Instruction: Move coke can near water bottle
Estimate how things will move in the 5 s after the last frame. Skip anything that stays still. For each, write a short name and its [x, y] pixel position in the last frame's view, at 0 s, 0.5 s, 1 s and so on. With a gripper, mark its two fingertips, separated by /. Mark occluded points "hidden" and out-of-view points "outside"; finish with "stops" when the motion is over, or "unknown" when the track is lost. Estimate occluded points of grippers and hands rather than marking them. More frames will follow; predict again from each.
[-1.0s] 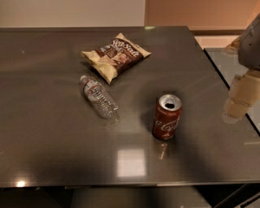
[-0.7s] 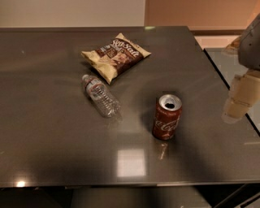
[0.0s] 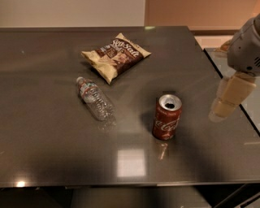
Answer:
red coke can: [167, 117] [167, 117] [167, 117] [167, 117] [167, 117] [166, 116] [164, 111] [158, 98] [151, 88] [143, 87] [135, 87]
robot gripper: [214, 119]/[213, 54] [201, 125]/[198, 62] [188, 131]/[184, 71] [181, 135]/[176, 77] [175, 135]/[169, 84] [168, 123]/[162, 98] [166, 117]/[160, 93] [160, 103]/[155, 80] [153, 93]/[149, 70] [145, 91]/[141, 69] [138, 90]/[134, 69]

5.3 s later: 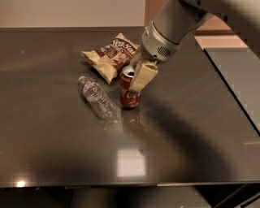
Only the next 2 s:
red coke can: [130, 87] [127, 87] [125, 87] stops
robot gripper: [133, 90]/[130, 68] [129, 91]/[126, 69] [127, 90]/[124, 69] [128, 95]/[124, 62] [132, 102]/[124, 52]

